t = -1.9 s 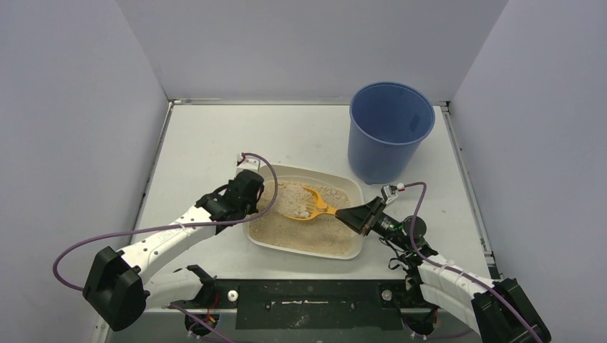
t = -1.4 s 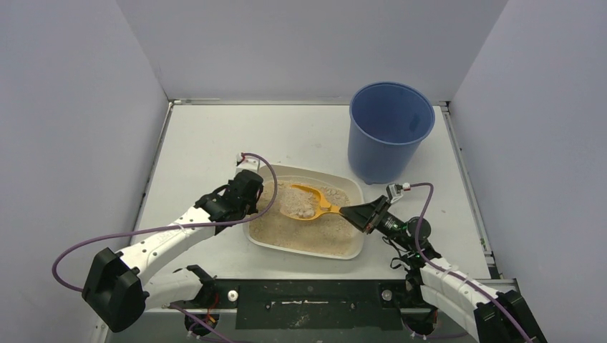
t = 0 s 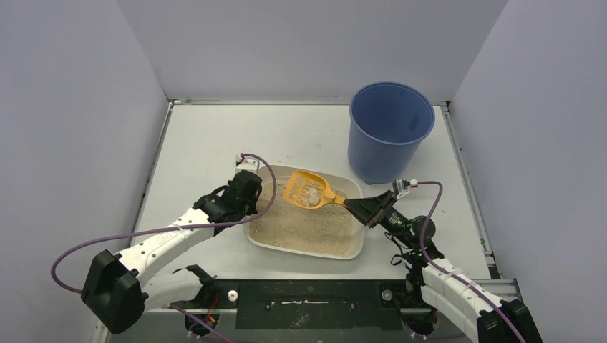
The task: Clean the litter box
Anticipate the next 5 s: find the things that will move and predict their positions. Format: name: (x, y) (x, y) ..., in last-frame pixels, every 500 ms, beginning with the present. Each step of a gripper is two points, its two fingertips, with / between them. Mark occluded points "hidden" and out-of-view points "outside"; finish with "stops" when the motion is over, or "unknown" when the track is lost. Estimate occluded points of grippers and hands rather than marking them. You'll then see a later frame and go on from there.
yellow slotted litter scoop: (312, 191) (324, 148) (353, 113) (390, 107) hidden (399, 87) (372, 117) (349, 179) (360, 211) (369, 229) (368, 223)
cream litter tray: (304, 211) (304, 211) (306, 213) (306, 216) (307, 220) (308, 222) (310, 226) (311, 231) (314, 237) (317, 241) (319, 241)
robot's left gripper: (247, 201)/(249, 201) (247, 201)/(250, 201) (248, 200)/(251, 200) (251, 200)/(254, 201) (253, 202)/(255, 202) (254, 203)/(256, 203) (257, 205)/(260, 206) (256, 215)/(259, 216) (259, 229)/(261, 229) stops
robot's right gripper: (345, 200)/(344, 202) (356, 169)/(356, 170) (380, 129)/(382, 131) (409, 124)/(414, 127) (412, 122)/(420, 121) (408, 114)/(416, 110) (381, 124)/(388, 121) (369, 184)/(374, 183) (376, 217)/(382, 217) (377, 214)/(383, 214) (370, 208)/(377, 208)

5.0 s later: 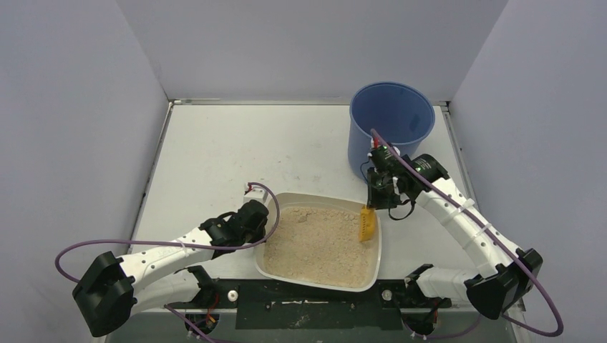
yellow slotted litter scoop: (368, 223) (371, 225) (372, 228) (370, 228) (362, 226) (343, 221) (322, 216) (306, 209) (299, 204) (296, 202) (291, 203)
cream litter tray: (319, 241) (319, 241) (320, 241) (320, 241) (320, 241) (320, 241) (319, 239) (316, 235) (310, 234) (305, 234) (302, 235)
robot's left gripper: (262, 231)/(264, 232) (262, 231)/(265, 232) (262, 231)/(265, 232) (262, 231)/(265, 231) (263, 231)/(265, 231) (263, 230)/(265, 231) (263, 229)/(266, 229) (264, 215)/(266, 216) (260, 202)/(263, 203) (259, 197)/(262, 198) (258, 195)/(261, 197)
robot's right gripper: (369, 207)/(376, 207) (368, 206)/(375, 205) (372, 212)/(378, 211) (382, 211)/(388, 213) (383, 214)/(388, 217) (363, 210)/(368, 211) (343, 207)/(347, 209) (329, 200)/(333, 201) (326, 197)/(328, 199) (325, 200)/(326, 201) (322, 201)/(323, 203)

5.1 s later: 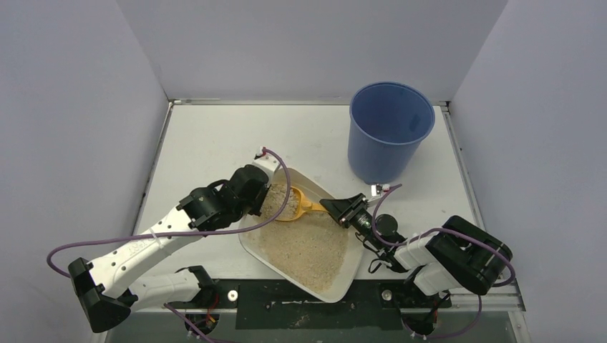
yellow slotted litter scoop: (290, 204) (288, 203) (286, 205) (289, 213) (296, 218) (305, 213) (307, 211) (310, 209) (311, 213) (311, 213) (314, 209)
robot's left gripper: (258, 195)/(261, 196) (257, 194)/(260, 195) (254, 194)/(257, 195) (247, 200)/(250, 201) (250, 206)/(253, 206) stops
robot's right gripper: (321, 201)/(321, 203) (320, 199)/(320, 201) (317, 204)/(317, 206) (320, 208)/(320, 211) (324, 212)/(325, 213) (343, 205)/(343, 206) (343, 206)/(343, 208) (347, 201)/(346, 203) (349, 198)/(348, 200) stops

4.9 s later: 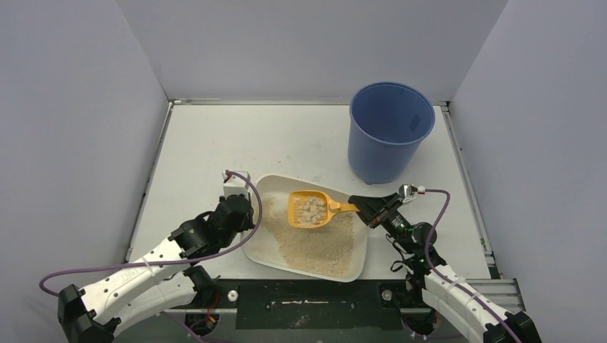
yellow slotted litter scoop: (314, 208) (313, 210) (312, 212) (315, 210) (320, 198) (336, 165) (361, 145) (387, 126) (410, 110) (411, 98) (352, 106)
robot's left gripper: (249, 209)/(252, 209) (249, 209)/(252, 209) (251, 209)/(253, 209) (250, 209)/(253, 209) (251, 212)/(253, 212) (252, 222)/(254, 222) (249, 225)/(256, 225) (245, 220)/(268, 219) (247, 215)/(273, 214) (248, 228)/(274, 226) (246, 244)/(271, 238)
robot's right gripper: (350, 197)/(349, 199) (350, 198)/(348, 200) (348, 199)/(347, 201) (352, 198)/(351, 200) (354, 189)/(354, 190) (372, 153)/(372, 155) (402, 122)/(403, 125) (426, 112)/(430, 115) (418, 103)/(426, 104) (396, 96)/(403, 93) (355, 104)/(362, 98)

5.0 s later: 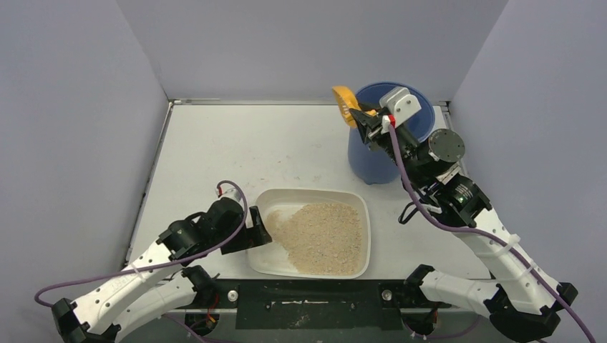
yellow slotted litter scoop: (348, 107) (332, 187) (340, 197) (343, 205) (342, 205) (342, 205) (347, 201) (353, 200) (352, 201) (341, 203) (336, 211)
cream litter tray: (309, 232) (309, 232) (310, 231) (295, 195) (289, 175) (288, 174) (288, 174) (288, 174) (289, 179) (292, 191) (293, 202)
robot's left gripper: (245, 245)/(270, 239) (237, 266)/(261, 258) (251, 259)/(254, 258) (238, 212)/(241, 211) (231, 189)/(234, 189) (216, 195)/(244, 191) (243, 217)/(266, 200) (255, 215)/(270, 195) (261, 203)/(263, 200) (248, 204)/(250, 202) (250, 203)/(252, 202)
robot's right gripper: (352, 107)/(359, 102) (341, 175)/(345, 170) (351, 187)/(355, 182) (351, 192)/(356, 187) (349, 192)/(353, 187) (349, 191)/(354, 187) (354, 189)/(359, 184) (361, 190)/(366, 185) (362, 190)/(367, 186) (352, 190)/(357, 186) (339, 192)/(343, 188)

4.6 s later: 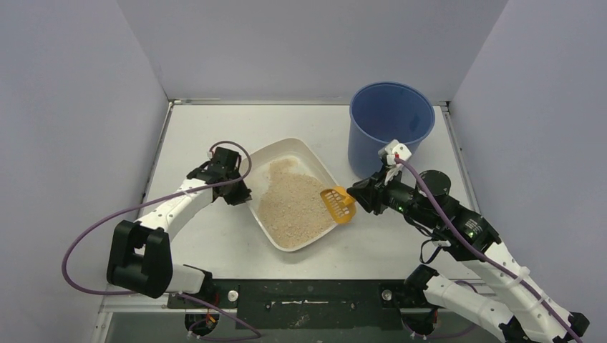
yellow slotted litter scoop: (339, 204) (335, 214) (332, 223) (332, 224) (333, 222) (334, 222) (334, 221) (335, 219) (334, 213) (332, 208) (336, 204)
cream litter tray: (292, 194) (293, 205) (295, 216) (295, 219) (295, 219) (295, 215) (300, 207) (310, 212) (316, 213) (318, 209) (321, 212)
robot's left gripper: (247, 200)/(250, 199) (252, 204)/(255, 204) (262, 192)/(265, 193) (250, 184)/(269, 188) (230, 225)/(251, 217) (238, 246)/(246, 242) (244, 228)/(247, 228) (251, 216)/(254, 216) (256, 193)/(262, 196) (247, 207)/(267, 211) (267, 225)/(269, 225)
robot's right gripper: (348, 189)/(353, 185) (336, 196)/(339, 192) (333, 208)/(336, 203) (334, 206)/(337, 201) (337, 206)/(340, 201) (339, 206)/(342, 201) (339, 205)/(342, 201) (339, 202)/(343, 198) (339, 196)/(344, 192) (338, 192)/(342, 189) (340, 185)/(345, 182)

